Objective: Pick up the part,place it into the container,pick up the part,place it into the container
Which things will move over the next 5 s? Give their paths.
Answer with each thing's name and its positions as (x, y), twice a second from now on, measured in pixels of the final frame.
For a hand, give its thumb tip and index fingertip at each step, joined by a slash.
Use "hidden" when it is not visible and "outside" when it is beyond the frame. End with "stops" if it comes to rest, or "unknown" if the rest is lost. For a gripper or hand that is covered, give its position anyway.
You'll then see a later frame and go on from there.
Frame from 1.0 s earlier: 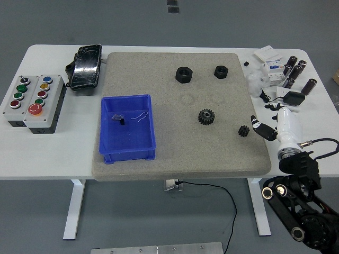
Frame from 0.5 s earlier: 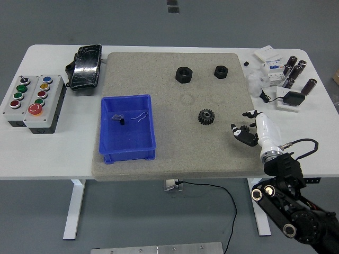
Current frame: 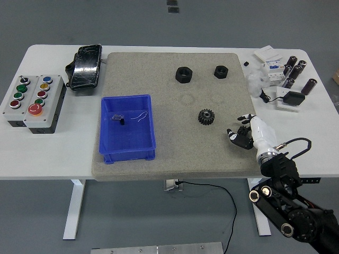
small black gear: (244, 131) (244, 131) (244, 134) (242, 137) (242, 137) (242, 137) (242, 137) (239, 132) (218, 122) (156, 116) (133, 129)
white and black robot hand: (228, 130)/(238, 119) (238, 133)/(239, 122) (240, 131)/(238, 126) (235, 121)/(234, 113) (235, 130)/(244, 106) (232, 142)/(239, 122) (235, 141)/(241, 129) (235, 135)/(238, 127) (215, 127)/(216, 117) (153, 121)/(154, 110) (142, 129)/(141, 115)

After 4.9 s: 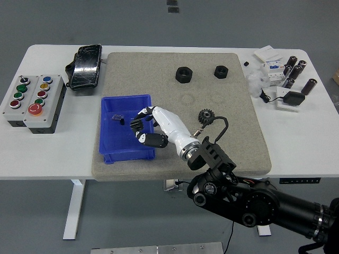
small black gear: (136, 125) (120, 144) (114, 151) stops
large black gear: (206, 117) hidden hidden (206, 117) (206, 117) (206, 117) (178, 109) (142, 124) (136, 127) (140, 121) (140, 120)
white and black robot hand: (136, 132)/(135, 119) (163, 118)/(166, 101) (182, 118)/(191, 96) (190, 123)/(205, 98) (192, 126)/(203, 108) (199, 124)/(202, 111) (171, 116)/(175, 100) (137, 134)/(138, 115) (132, 132)/(133, 105) (182, 98)/(193, 75) (251, 95)/(266, 80)

